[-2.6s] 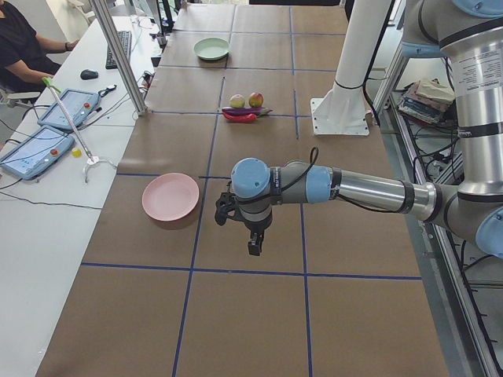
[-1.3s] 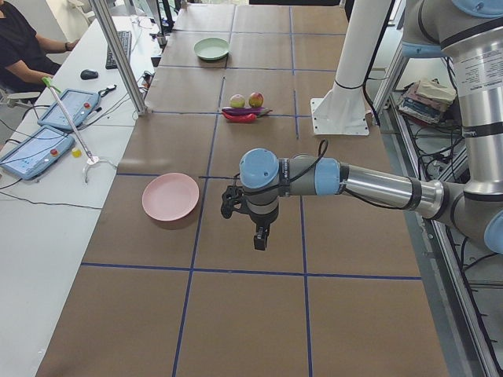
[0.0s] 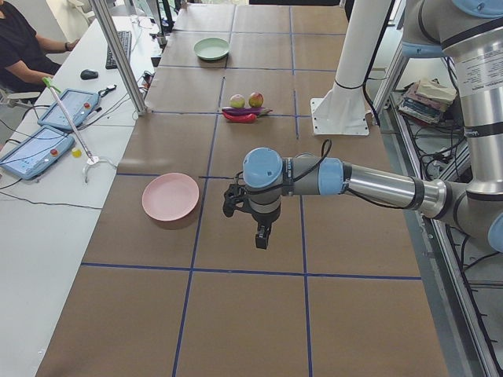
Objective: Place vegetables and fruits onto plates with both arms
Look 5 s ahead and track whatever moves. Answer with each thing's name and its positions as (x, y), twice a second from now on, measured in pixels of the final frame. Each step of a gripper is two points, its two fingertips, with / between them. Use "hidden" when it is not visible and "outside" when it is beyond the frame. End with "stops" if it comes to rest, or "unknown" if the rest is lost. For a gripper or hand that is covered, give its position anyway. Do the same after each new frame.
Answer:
red-yellow pomegranate: (255, 101) (255, 101) (255, 101) (255, 101) (255, 101) (255, 101) (256, 100) (255, 97) (238, 73) (225, 58) (215, 47)
robot's left gripper: (264, 244)/(270, 217) (264, 238)/(270, 211) (263, 233)/(269, 206) (263, 232)/(269, 205) (263, 232)/(269, 205) (263, 230)/(268, 203) (264, 229)/(268, 203) (263, 228)/(267, 202) (252, 201)/(254, 177) (249, 147)/(249, 129) (257, 126)/(257, 112)
robot's right gripper: (258, 3)/outside (253, 10)/(252, 5) (244, 26)/(243, 20) (248, 63)/(249, 54) (250, 93)/(255, 84) (250, 104)/(256, 95) (252, 105)/(258, 96) (250, 102)/(256, 95) (238, 83)/(244, 76) (217, 53)/(219, 43) (207, 44)/(208, 34)

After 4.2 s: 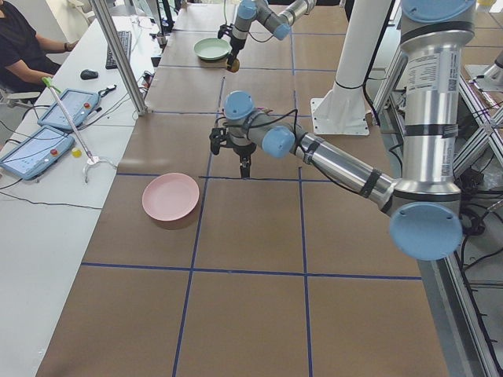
red-yellow pomegranate: (233, 65) (222, 54) (211, 43) (207, 40) stops
purple eggplant: (245, 111) (245, 111) (245, 111) (245, 111) (245, 111) (242, 111) (219, 113) (194, 141) (170, 170) (147, 196) (148, 198)
robot's left gripper: (248, 181)/(249, 159) (253, 136)/(253, 120) (259, 122)/(259, 109) (260, 116)/(259, 103) (261, 118)/(261, 107) (260, 109)/(259, 105) (235, 114)/(233, 109) (196, 149)/(194, 145) (171, 191)/(168, 186) (170, 197)/(164, 183) (173, 182)/(166, 167)
robot's right gripper: (230, 73)/(235, 65) (212, 45)/(214, 35) (206, 45)/(208, 35) (204, 46)/(205, 35) (208, 45)/(209, 37) (213, 51)/(215, 44) (221, 71)/(226, 66) (231, 91)/(237, 86) (237, 101)/(243, 94) (234, 106)/(241, 98) (235, 108)/(241, 100)

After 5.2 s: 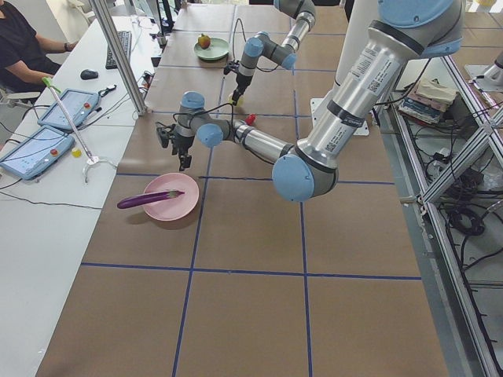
yellow-green peach: (236, 100) (217, 69) (207, 48) (205, 43) (204, 45) (203, 46) stops
red chili pepper: (244, 123) (244, 123) (244, 123) (242, 122) (228, 113) (205, 139) (182, 167) (168, 184) stops
robot's left gripper: (184, 169)/(177, 154) (226, 139)/(215, 126) (245, 133)/(232, 124) (243, 131)/(236, 126) (226, 119)/(222, 117) (193, 144)/(191, 140) (166, 183)/(163, 179) (162, 189)/(155, 175) (182, 176)/(176, 158) (215, 201)/(219, 180) (231, 221)/(240, 198)
robot's right gripper: (234, 105)/(239, 98) (217, 76)/(222, 68) (208, 56)/(211, 46) (206, 48)/(208, 38) (207, 51)/(209, 41) (213, 51)/(216, 41) (220, 50)/(222, 42) (226, 46)/(228, 39) (237, 25)/(241, 18) (249, 3)/outside outside

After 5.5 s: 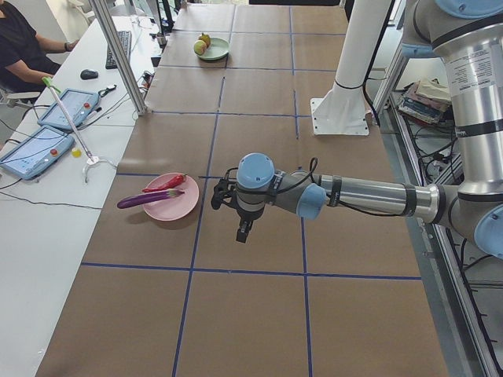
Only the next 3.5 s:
robot's left gripper: (244, 241)/(253, 216) (250, 252)/(257, 227) (256, 251)/(263, 225) (261, 244)/(268, 218) (263, 240)/(269, 214) (262, 240)/(268, 214) (262, 240)/(269, 214) (265, 244)/(270, 218)

